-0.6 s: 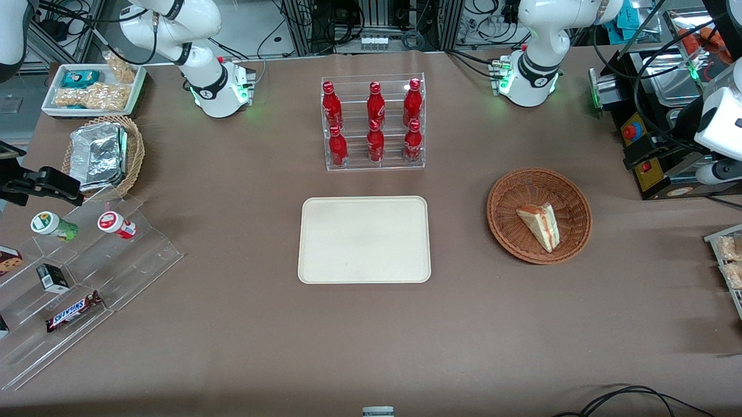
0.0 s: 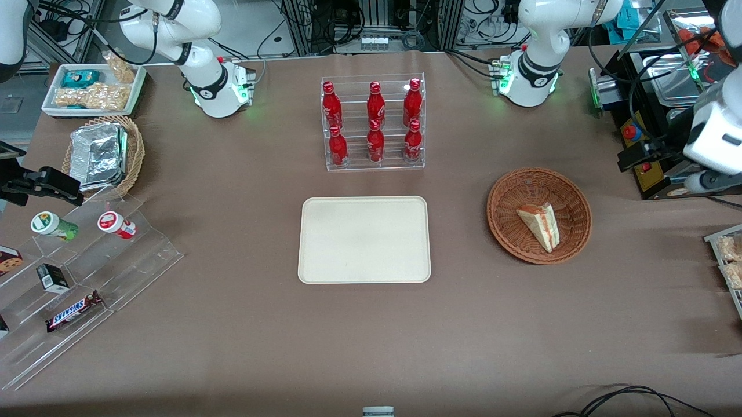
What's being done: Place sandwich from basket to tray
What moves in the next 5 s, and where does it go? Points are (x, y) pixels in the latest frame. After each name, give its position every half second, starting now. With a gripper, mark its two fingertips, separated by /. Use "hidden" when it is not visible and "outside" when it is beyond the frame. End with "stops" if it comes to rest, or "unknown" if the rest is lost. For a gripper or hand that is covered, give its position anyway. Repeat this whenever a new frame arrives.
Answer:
triangular sandwich: (540, 225) (540, 225) (540, 225) (540, 225) (540, 225) (540, 225) (530, 223) (505, 220) (480, 217) (434, 221) (378, 229)
gripper: (622, 167)/(668, 156) (587, 215)/(618, 197) (568, 226)/(590, 201) (548, 228)/(569, 204) (540, 230)/(560, 206) (535, 229)/(554, 206) (533, 226)/(549, 207) (535, 222)/(542, 214) (517, 205)/(523, 201) (423, 197)/(430, 196) (374, 214)/(379, 213)

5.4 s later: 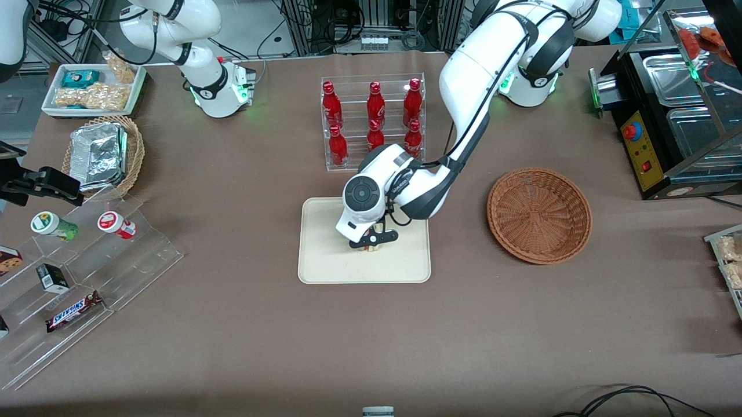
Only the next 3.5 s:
gripper: (369, 217)/(374, 216) (363, 228)/(387, 218) (388, 229)/(419, 211) (523, 199)/(562, 179) (656, 191)/(694, 171) (635, 171)/(679, 162) (631, 152)/(679, 148) (634, 150)/(683, 143)

